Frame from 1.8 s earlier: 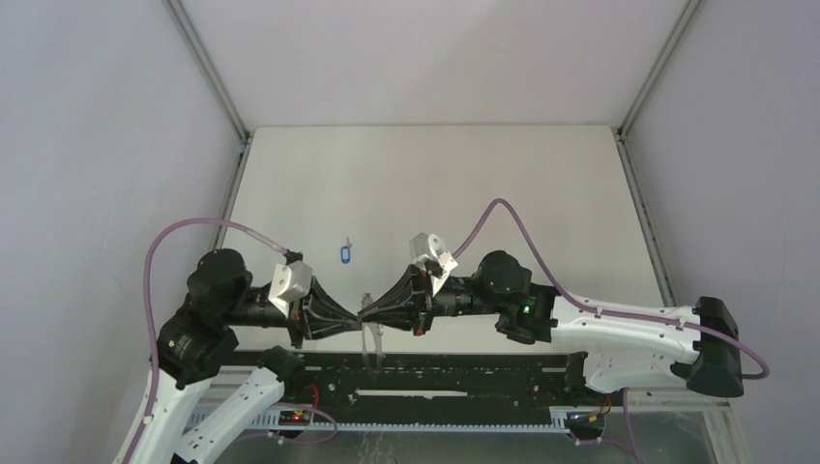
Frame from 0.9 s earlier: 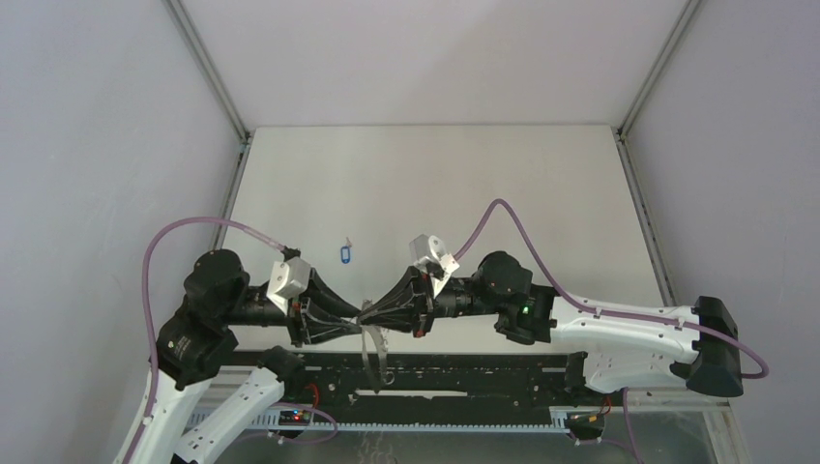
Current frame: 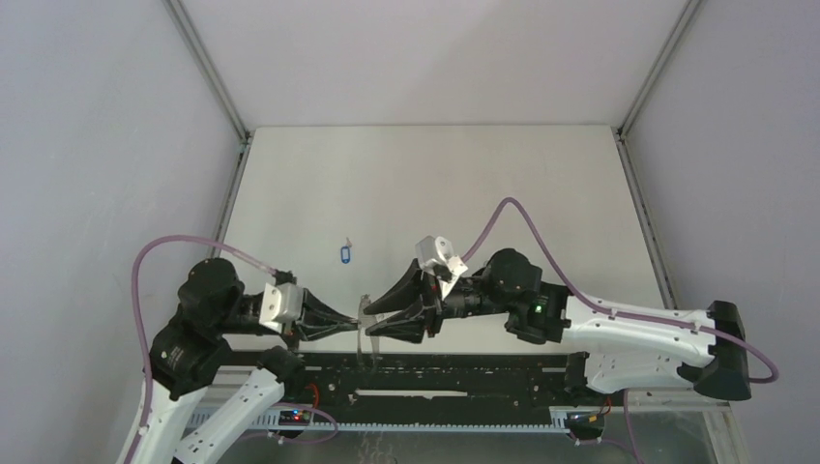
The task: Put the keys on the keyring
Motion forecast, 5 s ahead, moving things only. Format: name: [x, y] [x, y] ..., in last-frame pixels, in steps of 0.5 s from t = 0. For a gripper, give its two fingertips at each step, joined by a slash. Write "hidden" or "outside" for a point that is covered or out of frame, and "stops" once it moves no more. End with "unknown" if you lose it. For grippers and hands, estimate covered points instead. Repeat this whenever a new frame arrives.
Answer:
large metal keyring plate: [368, 333] [363, 336] [367, 320] stops
robot's left gripper: [360, 324]/[360, 324] [355, 323]/[355, 323] [361, 302]/[361, 302] stops
robot's right gripper: [365, 330]/[363, 312] [391, 320]/[390, 298] [403, 290]/[410, 271] [467, 269]/[482, 268] [484, 266]/[493, 267] [481, 265]/[492, 267] [482, 264]/[491, 266] [484, 264]/[493, 265] stops

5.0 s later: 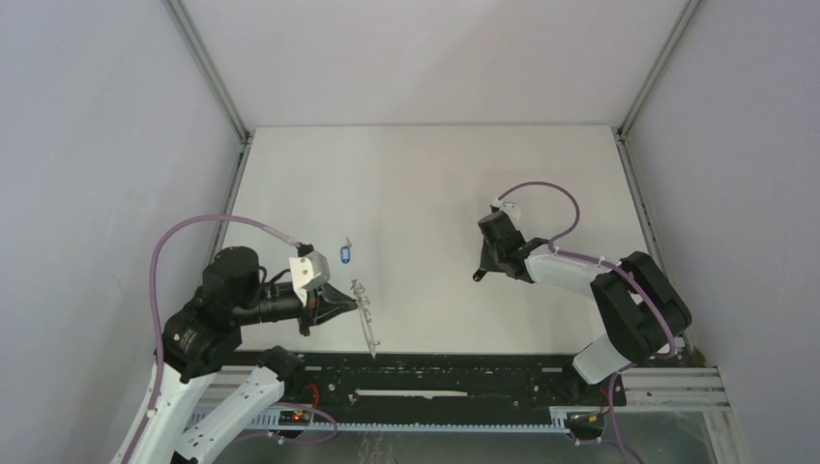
key with black tag: [480, 273] [438, 298] [395, 324] [368, 322] [360, 312] [360, 310] [360, 310] [360, 309] [360, 308] [364, 304] [363, 302]
robot's right gripper: [488, 261]/[488, 261] [440, 274]/[440, 274] [392, 311]/[392, 311] [363, 312]/[363, 312] [351, 302]/[351, 302] [348, 301]/[348, 301] [350, 295]/[350, 295] [350, 294]/[350, 294] [350, 291]/[350, 291] [359, 288]/[359, 288] [362, 287]/[362, 287]

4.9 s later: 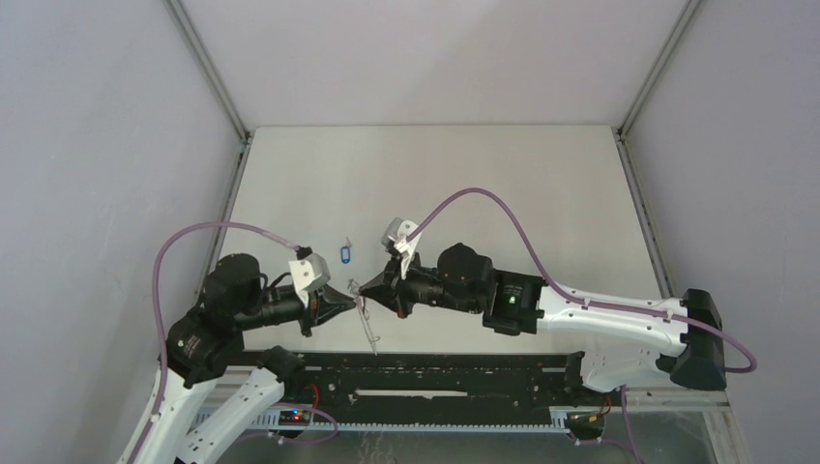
key with black tag: [363, 301] [366, 304] [370, 308] stops
robot's right gripper: [362, 287]/[362, 287] [362, 287]/[362, 286] [387, 281]/[389, 261] [371, 311]/[367, 289] [366, 313]/[363, 294] [372, 311]/[369, 286] [361, 312]/[359, 293] [358, 302]/[358, 302] [357, 293]/[357, 293] [364, 303]/[364, 303] [357, 306]/[357, 306]

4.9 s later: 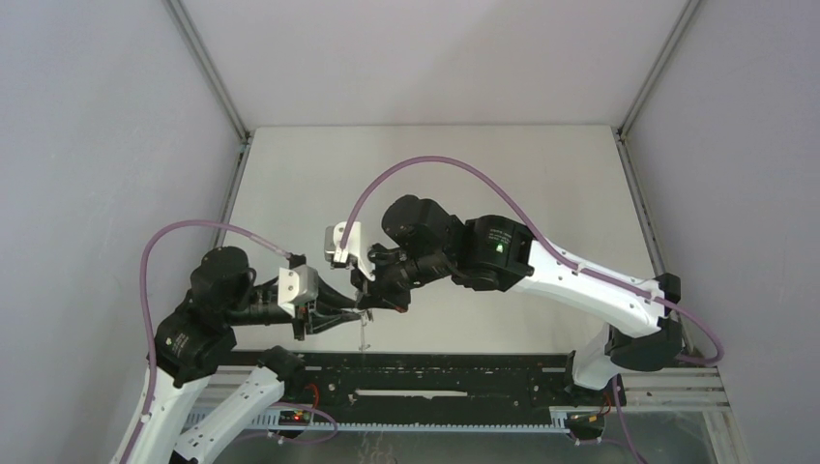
robot's left gripper: [361, 306]/[362, 314] [361, 311]/[361, 311] [356, 298]/[356, 298] [358, 288]/[358, 288] stops
robot's right gripper: [357, 305]/[357, 305] [355, 308]/[355, 302] [380, 285]/[386, 263] [371, 293]/[373, 275] [368, 289]/[368, 289] [371, 289]/[371, 288] [378, 279]/[377, 260] [364, 293]/[362, 282] [361, 293]/[360, 287] stops

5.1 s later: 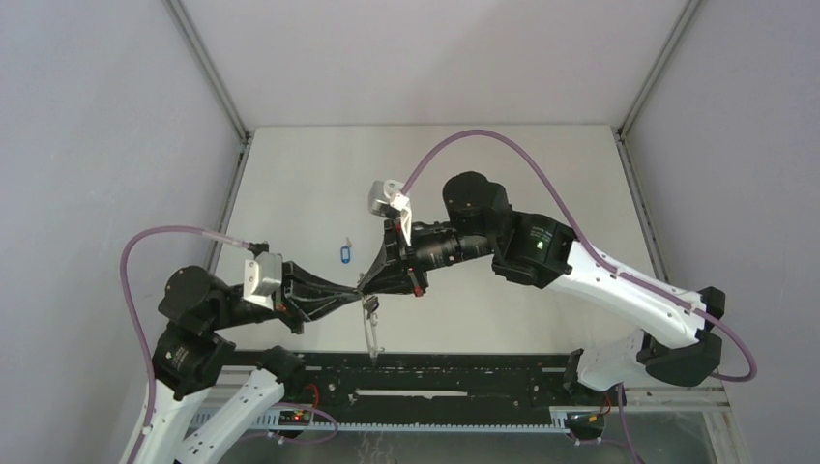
large metal keyring plate: [369, 318] [369, 326] [368, 328] [366, 333] [370, 331] [366, 330] [370, 318] [375, 306] stops
key with black tag: [372, 305] [373, 310] [377, 316] [380, 322] [379, 321] [379, 320] [377, 304] [375, 288] stops
robot's left gripper: [362, 292]/[362, 292] [366, 295]/[367, 308] [364, 307]/[364, 315] [363, 311]/[363, 315] [363, 315]/[363, 315] [363, 306]/[363, 306] [360, 270]/[360, 270] stops
robot's right gripper: [358, 289]/[358, 289] [359, 296]/[359, 296] [364, 301]/[364, 301] [363, 306]/[363, 306] [360, 311]/[360, 311] [361, 305]/[365, 292] [380, 284]/[388, 266] [372, 269]/[379, 254] [376, 280]/[376, 267] [370, 275]/[370, 267] [367, 273]/[368, 265]

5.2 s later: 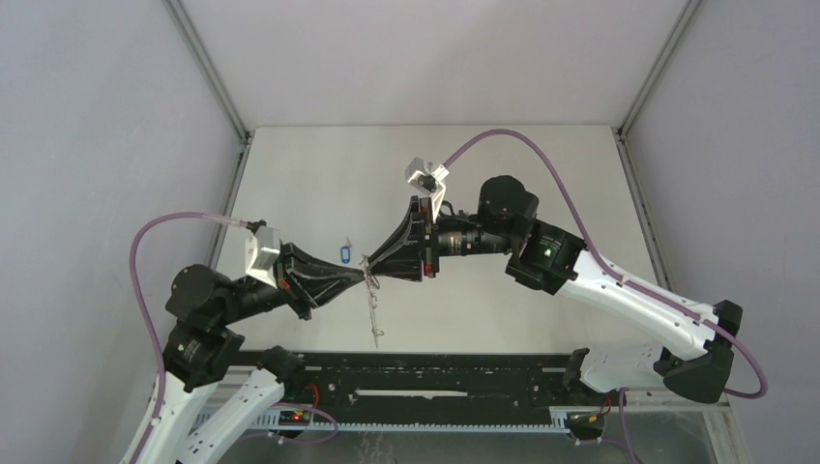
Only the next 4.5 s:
large metal keyring plate: [372, 302] [371, 302] [370, 304] [368, 321] [372, 326] [371, 323] [374, 320] stops
key with black tag: [374, 281] [374, 286] [375, 293] [379, 305] [380, 317] [377, 319] [374, 311] [370, 299] stops
robot's left gripper: [365, 273]/[365, 273] [365, 272]/[365, 272] [365, 274]/[365, 274] [370, 285]/[371, 295] [369, 308]/[369, 312] [369, 315]/[369, 315] [367, 302]/[367, 302] [364, 290]/[364, 290] [364, 285]/[364, 285] [364, 282]/[364, 282]
robot's right gripper: [367, 269]/[368, 261] [368, 271]/[369, 265] [367, 273]/[367, 273] [371, 286]/[371, 286] [367, 302]/[367, 302] [364, 308]/[364, 308] [371, 302]/[375, 280] [378, 288]/[382, 267] [369, 282]/[370, 277] [367, 283]/[367, 283]

